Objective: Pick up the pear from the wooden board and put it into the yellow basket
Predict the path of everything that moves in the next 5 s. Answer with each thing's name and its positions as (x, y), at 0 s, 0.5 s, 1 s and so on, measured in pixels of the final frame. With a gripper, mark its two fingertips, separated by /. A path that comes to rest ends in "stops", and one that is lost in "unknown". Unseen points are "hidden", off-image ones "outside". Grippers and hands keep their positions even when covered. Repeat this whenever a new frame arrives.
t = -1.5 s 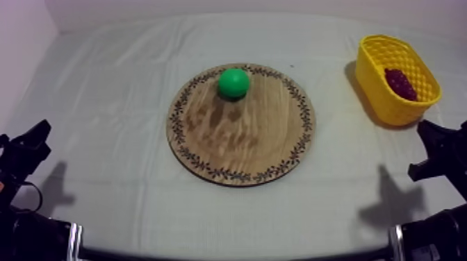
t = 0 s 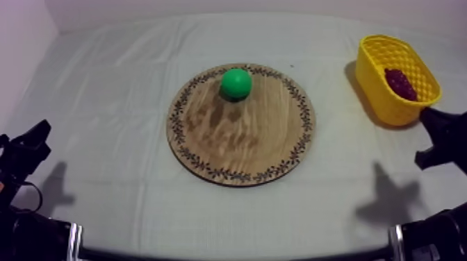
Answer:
green round pear: (236, 84) (236, 84) (235, 84) (235, 84) (235, 84) (235, 84) (235, 84) (234, 84) (244, 78) (304, 54) (365, 29)
robot's right gripper: (425, 115)/(425, 115) (425, 38)/(425, 38) (357, 12)/(357, 12) (299, 16)/(300, 16) (260, 24)/(277, 23) (227, 49)/(275, 42) (219, 69)/(264, 62) (216, 82)/(256, 74) (223, 84)/(252, 78) (240, 65)/(268, 58) (331, 8)/(359, 10)

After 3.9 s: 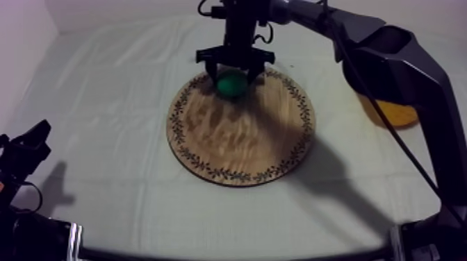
green round pear: (232, 83) (292, 59) (353, 34) (389, 20) hidden hidden hidden hidden hidden hidden hidden
robot's right gripper: (219, 81)/(252, 74) (235, 74)/(262, 68) (307, 11)/(335, 12) (404, 35)/(429, 42) (408, 54)/(442, 64) (422, 32)/(448, 39) (433, 46)/(434, 46) (421, 112)/(422, 112) (424, 129)/(425, 129) stops

